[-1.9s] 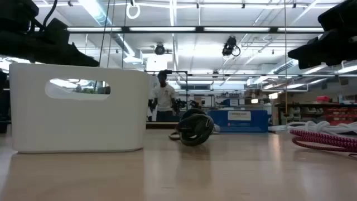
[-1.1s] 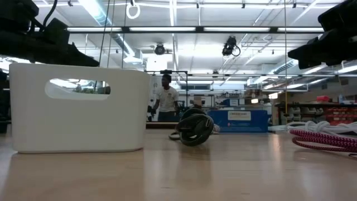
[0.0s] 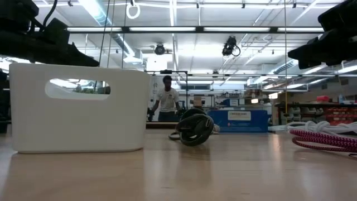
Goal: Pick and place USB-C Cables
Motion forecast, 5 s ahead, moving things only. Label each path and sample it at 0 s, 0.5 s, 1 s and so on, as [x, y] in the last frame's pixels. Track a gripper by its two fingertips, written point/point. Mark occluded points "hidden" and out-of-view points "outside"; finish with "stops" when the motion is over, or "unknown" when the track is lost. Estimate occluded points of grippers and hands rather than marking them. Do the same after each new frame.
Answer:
robot's right gripper: [288, 55]/[287, 56] [288, 55]/[287, 56] [283, 50]/[282, 51] outside outside [291, 0]/[291, 1] outside outside [191, 13]/[192, 19] [198, 79]/[204, 84] [204, 121]/[213, 121]

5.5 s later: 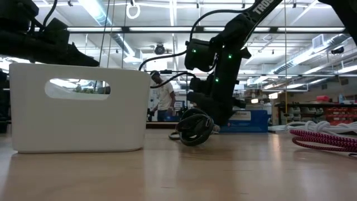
white plastic bin: [80, 108] [80, 108] [80, 108] [80, 108] [80, 108] [80, 108] [80, 108] [83, 108] [87, 108] stops
grey coiled cable: [206, 128] [203, 116] [173, 54] hidden [77, 5] [78, 56] [89, 87] [91, 99] hidden hidden hidden
robot's right gripper: [205, 134]/[213, 133] [205, 126]/[207, 126] [166, 46]/[167, 50] outside [98, 0]/[100, 6] [100, 74]/[101, 75] [120, 97]/[120, 96] [125, 113]/[125, 112] [127, 96]/[126, 95] [192, 85]/[178, 89] [316, 80]/[287, 96]

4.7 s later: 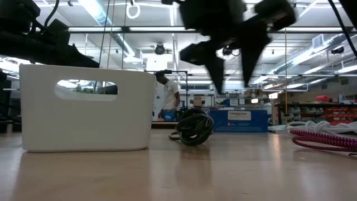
red braided cable: [328, 142] [328, 142] [328, 142] [328, 142] [325, 143] [255, 80] [168, 2] hidden hidden [71, 10] [67, 23]
robot's right gripper: [247, 87]/[222, 94] [344, 90]/[314, 105] [300, 100]/[285, 106] [306, 130]/[289, 132] [300, 147]/[288, 145] [281, 133]/[280, 133] [160, 7]/[160, 7] outside outside [92, 27]/[92, 27] [93, 40]/[93, 40]

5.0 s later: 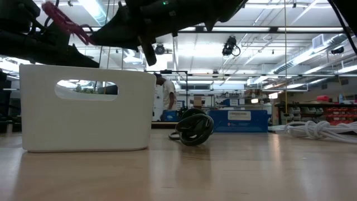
red braided cable: [67, 23] hidden hidden hidden [75, 50] [77, 80] [83, 100] hidden hidden hidden hidden
robot's right gripper: [93, 40]/[93, 40] outside outside outside [89, 40]/[89, 40] [93, 82]/[94, 83] [91, 95]/[94, 97] [82, 92]/[90, 97] [89, 79]/[95, 85] [134, 56]/[134, 62] [208, 71]/[202, 76]

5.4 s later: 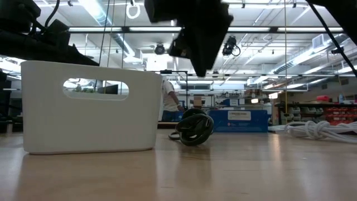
black coiled cable: [193, 128] [193, 128] [193, 128] [193, 128] [193, 128] [193, 128] [195, 130] [197, 127] [192, 89] [150, 26] [118, 3]
robot's right gripper: [209, 69]/[203, 75] [172, 20]/[165, 28] [192, 11]/[185, 20] [197, 55]/[190, 65] [187, 86]/[181, 93] [184, 103]/[179, 107] [193, 126]/[187, 126] [190, 128]/[189, 128] [180, 87]/[180, 87] outside outside

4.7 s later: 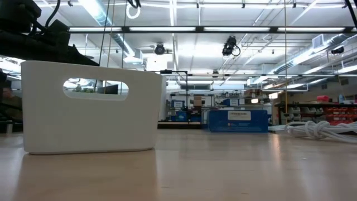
white plastic bin: [91, 108] [91, 108] [91, 108] [92, 108] [99, 108] [111, 108] stops
black coiled cable: [133, 1] [109, 4] [98, 25] [89, 60] hidden hidden hidden hidden hidden hidden hidden
robot's right gripper: outside outside outside [85, 62]/[86, 63] [94, 114]/[99, 116] [99, 101]/[107, 106] [140, 69]/[142, 77] [217, 78]/[211, 83] [285, 105]/[280, 106] [325, 115]/[325, 118] [312, 130]/[315, 132]

